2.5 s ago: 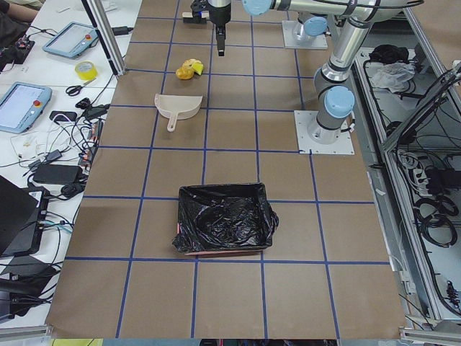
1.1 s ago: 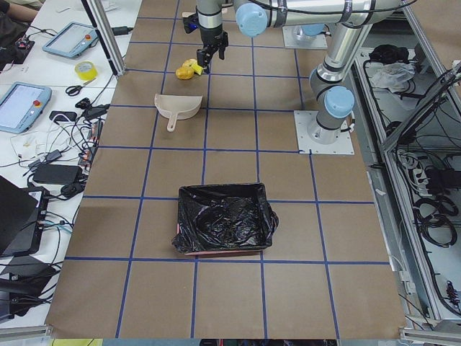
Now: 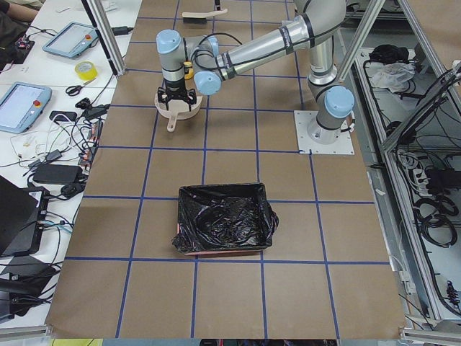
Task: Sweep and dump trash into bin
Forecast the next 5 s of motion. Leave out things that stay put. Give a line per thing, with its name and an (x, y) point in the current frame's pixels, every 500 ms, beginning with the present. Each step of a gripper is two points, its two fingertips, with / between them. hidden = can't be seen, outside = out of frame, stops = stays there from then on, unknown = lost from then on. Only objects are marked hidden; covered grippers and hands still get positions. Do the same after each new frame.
beige brush with black bristles: (201, 16) (201, 16) (201, 16) (201, 16) (201, 17) (202, 19) (204, 21) (206, 24) (212, 34) (214, 44) (211, 53)
robot's left gripper: (168, 110)/(189, 111) (164, 117)/(184, 118) (164, 122)/(184, 121) (165, 125)/(184, 123) (167, 126)/(183, 125) (168, 126)/(181, 125) (171, 125)/(178, 125) stops
robot's right gripper: (218, 12)/(217, 4) (219, 16)/(218, 8) (220, 18)/(219, 10) (220, 19)/(220, 13) (220, 18)/(220, 15) (220, 16)/(220, 13) (222, 16)/(222, 13) (226, 27)/(226, 24) (232, 39)/(233, 35) (235, 52)/(237, 48) (230, 61)/(232, 58)

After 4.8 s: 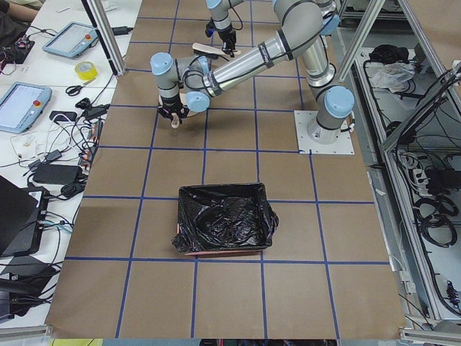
beige brush with black bristles: (213, 51) (208, 57) hidden hidden hidden hidden hidden hidden hidden (174, 73) (176, 78)
robot's right gripper: (232, 58)/(234, 55) (228, 65)/(230, 61) (225, 69)/(227, 65) (222, 74)/(223, 71) (220, 82)/(220, 78) (218, 90)/(218, 87) (218, 90)/(219, 87) (210, 73)/(210, 69) (200, 67)/(200, 64) (192, 73)/(192, 70) (196, 80)/(196, 77)

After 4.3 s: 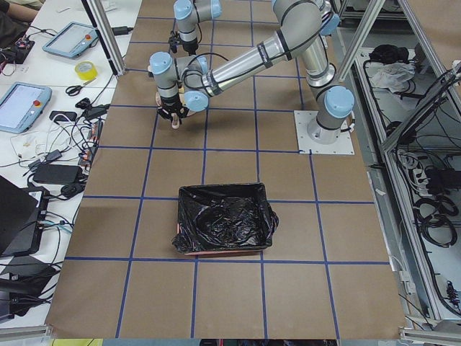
beige dustpan: (179, 105) (179, 104) (179, 104) (179, 103) (179, 102) (179, 102) (180, 103) (183, 107) (190, 118) (210, 145) (222, 178)
beige brush with black bristles: (173, 70) (175, 76) (176, 81) hidden hidden hidden (176, 39) (186, 25) (194, 15) (197, 13) (200, 12)
orange-brown potato-like lump: hidden hidden (167, 97) (167, 98) (167, 99) (168, 98) (168, 98) hidden hidden hidden (208, 173)
yellow sponge piece: hidden hidden hidden hidden hidden hidden hidden hidden (199, 118) (218, 147) (228, 181)
pale curved food scrap: hidden hidden hidden hidden hidden hidden (183, 99) (185, 102) (191, 113) (207, 141) (216, 174)
robot's left gripper: (173, 124)/(180, 123) (174, 123)/(181, 123) (175, 122)/(181, 121) (174, 122)/(181, 121) (174, 121)/(181, 120) (174, 121)/(181, 120) (173, 122)/(180, 122) (174, 127)/(182, 127) (177, 135)/(185, 136) (186, 160)/(194, 163) (190, 200)/(199, 205)
robot's right gripper: (195, 70)/(194, 67) (193, 76)/(193, 73) (200, 85)/(200, 82) (209, 94)/(209, 91) (205, 88)/(205, 85) (195, 64)/(196, 61) (194, 43)/(196, 41) (204, 25)/(205, 22) (213, 15)/(213, 12) (215, 11)/(215, 9) (218, 11)/(218, 9)

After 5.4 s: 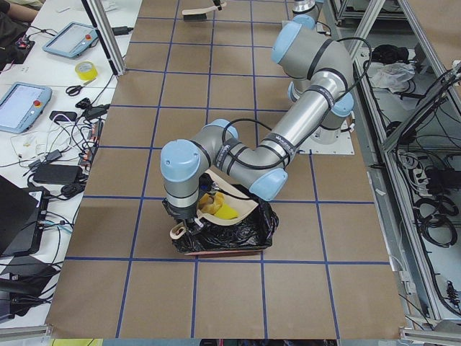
beige dustpan: (223, 207) (220, 213) (217, 220) (218, 220) (222, 216) (225, 216) (226, 216) (228, 217) (230, 214) (231, 211) (223, 185)
orange-brown potato-like lump: (206, 201) (204, 204) (201, 208) (212, 205) (233, 196) (244, 200) stops
yellow sponge piece: (225, 212) (223, 220) (220, 229) (223, 227) (231, 216) (235, 212) (237, 211) (239, 210) (238, 219) (237, 229) (237, 230)
pale curved food scrap: (214, 204) (212, 210) (210, 216) (218, 214) (235, 206) (249, 211) stops
robot's left gripper: (181, 225)/(189, 232) (175, 234)/(182, 241) (172, 231)/(178, 239) (173, 226)/(178, 234) (182, 214)/(187, 222) (185, 217)/(190, 225) (182, 212)/(187, 221) (191, 204)/(197, 212) (198, 195)/(203, 203) (200, 191)/(206, 198) (200, 188)/(206, 195)
robot's right gripper: (219, 12)/(219, 9) (218, 12)/(218, 9) (217, 13)/(217, 10) (217, 14)/(217, 12) (217, 16)/(217, 12) (217, 16)/(217, 10) (210, 5)/outside outside outside outside outside

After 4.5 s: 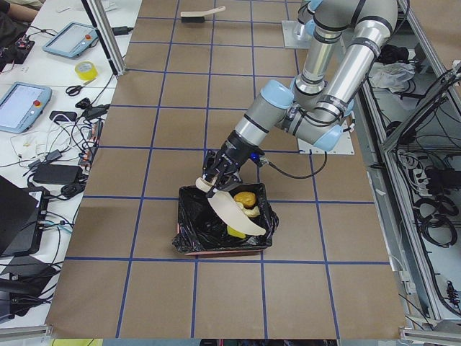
beige dustpan: (231, 210) (222, 182) (213, 154) (202, 129) (187, 111) (171, 93) (168, 90) (175, 100) (178, 102) (181, 105) (182, 106)
robot's left gripper: (201, 190)/(206, 198) (200, 187)/(206, 195) (185, 163)/(192, 171) (170, 124)/(178, 131) (167, 96)/(175, 100) (164, 101)/(173, 102) (164, 116)/(171, 115) (169, 122)/(176, 122) stops

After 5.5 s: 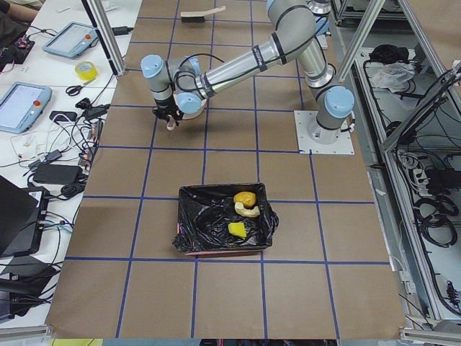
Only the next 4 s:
robot's left gripper: (170, 125)/(177, 125) (168, 124)/(178, 124) (168, 107)/(178, 107) (177, 77)/(188, 74) (195, 56)/(207, 50) (209, 47)/(219, 34) (215, 45)/(222, 31) (219, 49)/(221, 34) (219, 50)/(219, 35)

